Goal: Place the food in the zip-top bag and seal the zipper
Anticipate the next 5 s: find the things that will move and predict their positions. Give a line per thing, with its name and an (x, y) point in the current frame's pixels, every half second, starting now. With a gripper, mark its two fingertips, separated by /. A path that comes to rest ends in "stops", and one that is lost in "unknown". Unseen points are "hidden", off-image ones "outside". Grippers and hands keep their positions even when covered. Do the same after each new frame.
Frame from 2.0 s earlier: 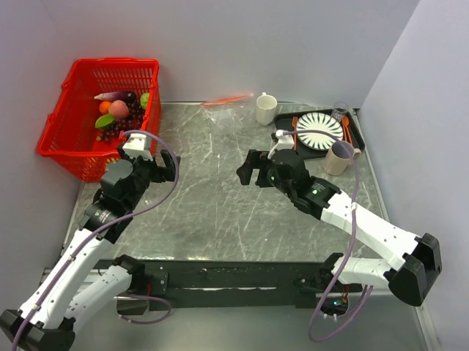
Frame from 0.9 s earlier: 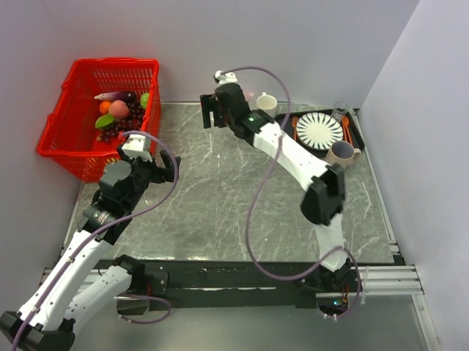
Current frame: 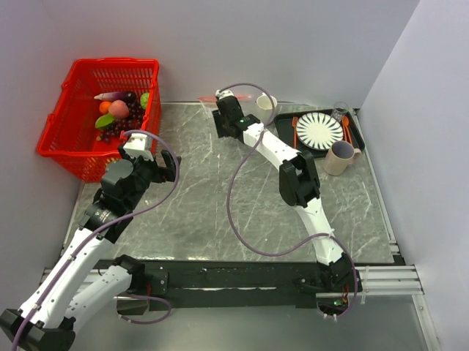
clear zip-top bag with orange zipper: (228, 115) (220, 136) (228, 173) (230, 175) (233, 176) (234, 176) (235, 176) (239, 177) (249, 184) stops
robot's left gripper: (152, 153)/(180, 157) (152, 153)/(180, 157) (154, 154)/(181, 158) (162, 154)/(188, 157) (183, 161)/(206, 160) (196, 170)/(218, 166) (201, 164)/(220, 161) (213, 178)/(213, 178) (229, 179)/(229, 179) (231, 184)/(231, 184) (234, 185)/(234, 185)
robot's right gripper: (221, 131)/(231, 129) (229, 149)/(229, 149) (245, 189)/(249, 187) (243, 178)/(258, 173) (240, 192)/(253, 192) (246, 197)/(259, 198) (247, 197)/(260, 198) (249, 196)/(262, 197) (244, 170)/(260, 172) (249, 147)/(264, 152) (245, 154)/(255, 158)

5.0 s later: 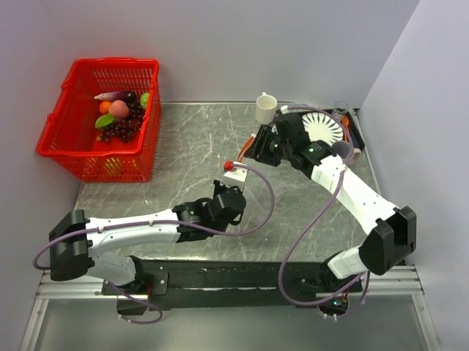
clear zip-top bag with orange zipper: (253, 185) (249, 182) (247, 170) (243, 166) (240, 169) (236, 171) (235, 171) (236, 169) (238, 165) (237, 167) (238, 169)
robot's left gripper: (234, 185)/(234, 185) (232, 181)/(235, 182) (201, 148)/(227, 148) (219, 154)/(236, 153) (234, 158)/(241, 158) (232, 159)/(232, 159) (230, 159)/(230, 159) (228, 158)/(228, 158) (211, 154)/(211, 154) (207, 160)/(207, 160) (212, 162)/(212, 162)
robot's right gripper: (245, 154)/(256, 158) (245, 159)/(245, 159) (247, 152)/(247, 152) (246, 152)/(246, 152) (240, 157)/(240, 157) (237, 156)/(241, 155) (230, 164)/(240, 160) (238, 166)/(240, 165) (270, 148)/(270, 148) (264, 151)/(264, 151) (252, 169)/(261, 167)

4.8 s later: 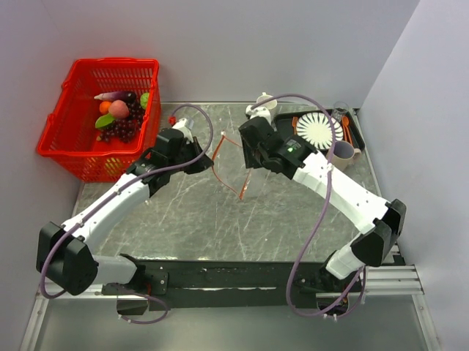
clear zip-top bag with orange zipper: (237, 169) (238, 170) (246, 168) (254, 177) (254, 177) (252, 177) (250, 177) (249, 178) (249, 178) (250, 177) (246, 174)
red-orange mango: hidden hidden hidden hidden hidden hidden hidden hidden (121, 150) (111, 125) (155, 140)
robot's left gripper: (212, 162)/(212, 162) (214, 161)/(214, 161) (213, 165)/(225, 164) (187, 138)/(211, 136) (122, 128)/(148, 116) (106, 139)/(130, 126) (125, 156)/(142, 147) (131, 165)/(138, 162) (119, 151)/(120, 150) (101, 119)/(102, 119) (129, 118)/(129, 117)
robot's right gripper: (250, 158)/(260, 156) (255, 168)/(256, 168) (256, 153)/(256, 153) (258, 170)/(258, 170) (259, 170)/(259, 170) (257, 170)/(257, 170) (254, 172)/(254, 172) (252, 174)/(252, 174) (253, 173)/(253, 173) (254, 173)/(254, 173) (250, 163)/(250, 163)

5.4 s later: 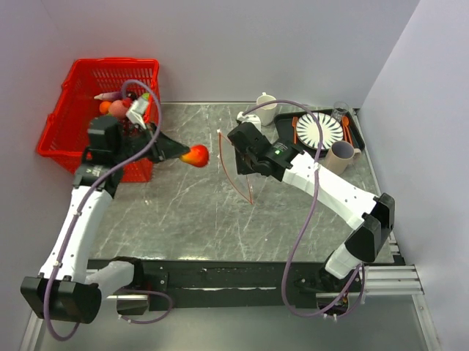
clear zip-top bag with orange zipper: (241, 171) (241, 173) (242, 175) (244, 175) (250, 174) (252, 175) (252, 177) (249, 178) stops
red-orange mango: (195, 156) (221, 165) (229, 171) (241, 180) (255, 187) (259, 189) (260, 190) (258, 192) stops
round green fruit: hidden hidden (114, 167) (114, 167) (114, 167) (114, 167) (114, 167) (113, 166) (112, 164) (111, 157) (111, 129)
robot's left gripper: (188, 148)/(188, 148) (219, 155)/(220, 155) (221, 160)/(221, 160) (219, 156)/(236, 154) (152, 126)/(173, 119) (87, 137)/(111, 122) (103, 154)/(125, 141) (106, 169)/(128, 157) (96, 170)/(117, 159) (105, 166)/(116, 160) (94, 124)/(106, 116)
robot's right gripper: (243, 165)/(243, 165) (244, 167)/(244, 167) (242, 167)/(242, 167) (247, 165)/(247, 165) (253, 166)/(253, 166) (252, 166)/(252, 166) (252, 169)/(252, 169) (249, 171)/(249, 171) stops

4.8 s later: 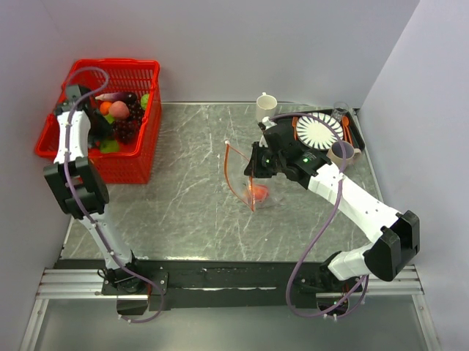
round green fruit: (109, 147) (113, 108) (161, 116) (214, 141) (238, 158) (248, 172) (254, 178) stops
robot's left gripper: (101, 147)/(112, 140) (98, 103)/(108, 94) (181, 123)/(190, 117) (231, 146)/(238, 143) (233, 153)/(244, 150) (226, 160)/(248, 156) (196, 132)/(221, 128) (127, 125)/(154, 112) (102, 129)/(128, 113) (75, 128)/(97, 109) (88, 130)/(106, 111)
robot's right gripper: (246, 172)/(246, 172) (247, 170)/(247, 170) (246, 166)/(246, 166) (245, 165)/(245, 165) (251, 162)/(251, 162) (251, 161)/(251, 161) (250, 164)/(250, 164) (245, 169)/(245, 169) stops

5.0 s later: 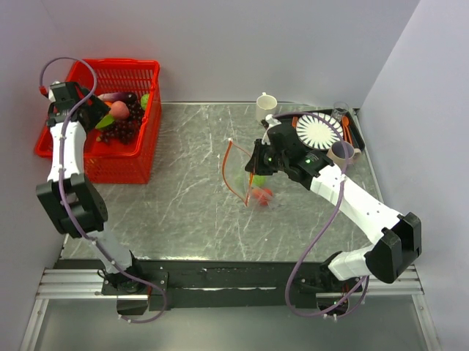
red-orange mango: (262, 195) (262, 195) (262, 195) (262, 195) (261, 196) (260, 198) (251, 202) (241, 202) (251, 205) (250, 203) (254, 205)
round green fruit: (256, 176) (256, 176) (256, 176) (256, 176) (257, 176) (254, 180) (248, 184) (240, 182) (244, 184) stops
bunch of red grapes: (125, 129) (125, 129) (124, 129) (112, 124) (105, 107) (148, 100) (203, 128) (235, 152) (237, 166) (238, 163) (239, 171)
pink peach: (119, 110) (119, 110) (118, 109) (119, 114) (125, 132) (123, 141) hidden (121, 142) stops
robot's left gripper: (89, 130)/(106, 111) (102, 135)/(115, 117) (121, 136)/(128, 120) (114, 122)/(115, 121) (97, 94)/(99, 92) (140, 88)/(141, 87) (204, 123)/(204, 122) (233, 144)/(233, 143) (238, 159)/(239, 158) (239, 157)/(241, 157) (243, 164)/(246, 163)

